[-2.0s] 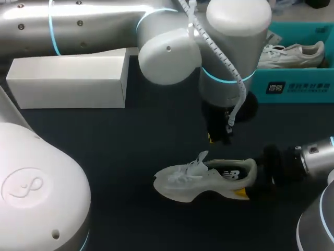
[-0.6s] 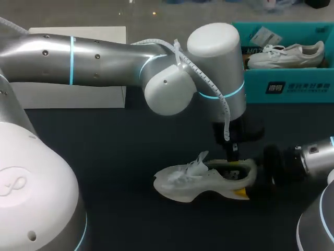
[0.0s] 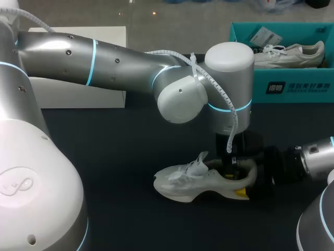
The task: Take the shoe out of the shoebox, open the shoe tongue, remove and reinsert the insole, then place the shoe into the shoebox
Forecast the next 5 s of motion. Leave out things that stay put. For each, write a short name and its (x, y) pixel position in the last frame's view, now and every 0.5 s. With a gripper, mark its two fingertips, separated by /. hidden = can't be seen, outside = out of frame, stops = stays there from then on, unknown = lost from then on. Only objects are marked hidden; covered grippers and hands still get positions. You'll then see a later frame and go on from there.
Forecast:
robot's left gripper: (229, 176)/(229, 177) (223, 185)/(223, 186) (220, 190)/(220, 190) (220, 180)/(219, 193) (216, 178)/(216, 187) (218, 183)/(218, 184) (218, 174)/(218, 175) (217, 172)/(217, 175) (219, 166)/(223, 185) (221, 164)/(224, 182) (225, 174)/(226, 177)

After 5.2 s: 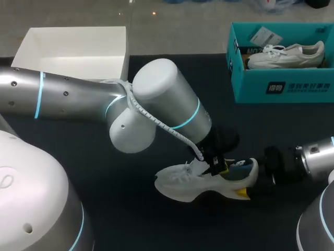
blue insole: (212, 174) (215, 170) (225, 163) (234, 153) (243, 143) (247, 130) (245, 130) (240, 136) (234, 140) (229, 144) (229, 145)
robot's left gripper: (225, 170)/(226, 171) (227, 165)/(228, 166) (235, 154)/(235, 155) (259, 129)/(259, 130) (253, 127)/(253, 128) (251, 119)/(251, 120) (238, 112)/(238, 113) (234, 116)/(234, 117) (225, 123)/(224, 124) (217, 121)/(216, 121) (217, 122)/(216, 122)

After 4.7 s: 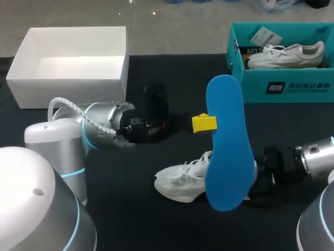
robot's right gripper: (236, 192)/(236, 172) (236, 192)/(236, 172) (236, 192)/(236, 172) (236, 192)/(236, 172) (236, 192)/(236, 172) (236, 192)/(236, 172) (236, 192)/(236, 172) (237, 192)/(237, 171) (244, 185)/(243, 162) (249, 182)/(247, 158) (259, 174)/(257, 149)

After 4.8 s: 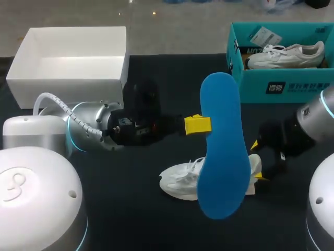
robot's right gripper: (257, 177)/(254, 153) (261, 175)/(258, 149) (262, 176)/(259, 150) (257, 171)/(253, 146) (256, 172)/(254, 147) (257, 172)/(254, 147) (256, 172)/(254, 147) (257, 172)/(254, 147) (254, 170)/(251, 144) (238, 168)/(233, 143) (223, 171)/(219, 149)

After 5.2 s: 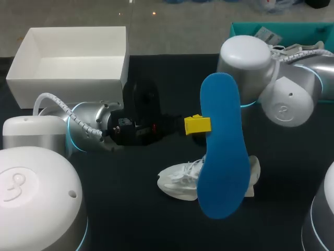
white sneaker: (209, 178) (210, 178) (206, 172) (206, 154) (200, 144) (199, 145) (202, 145) (205, 145) (203, 147) (200, 154) (199, 159)
robot's right gripper: (219, 169)/(217, 155) (218, 163)/(218, 162) (215, 161)/(215, 160) (217, 142)/(218, 141) (209, 140)/(210, 139) (209, 140)/(209, 139) (215, 137)/(216, 137) (212, 136)/(214, 137) (210, 138)/(211, 138) (206, 144)/(208, 144) (205, 153)/(206, 154)

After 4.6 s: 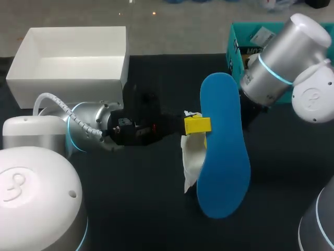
white sneaker: (200, 156) (199, 160) (198, 164) (198, 167) stops
blue insole: (223, 147) (223, 147) (223, 147) (223, 147) (223, 147) (223, 147) (223, 147) (223, 147) (223, 147) (216, 146) (198, 143)
robot's left gripper: (211, 123)/(210, 123) (211, 123)/(210, 123) (211, 123)/(210, 123) (211, 123)/(210, 123) (211, 123)/(210, 123) (211, 123)/(210, 123) (211, 123)/(210, 123) (211, 123)/(210, 123) (211, 123)/(210, 123) (212, 126)/(211, 127) (187, 124)/(187, 125)
robot's right gripper: (206, 146)/(207, 146) (205, 155)/(206, 155) (206, 162)/(207, 162) (205, 161)/(206, 161) (198, 158)/(210, 160) (206, 145)/(227, 150) (205, 143)/(226, 149) (215, 121)/(228, 136) (243, 107)/(244, 127) (246, 109)/(245, 129) (246, 109)/(246, 129)

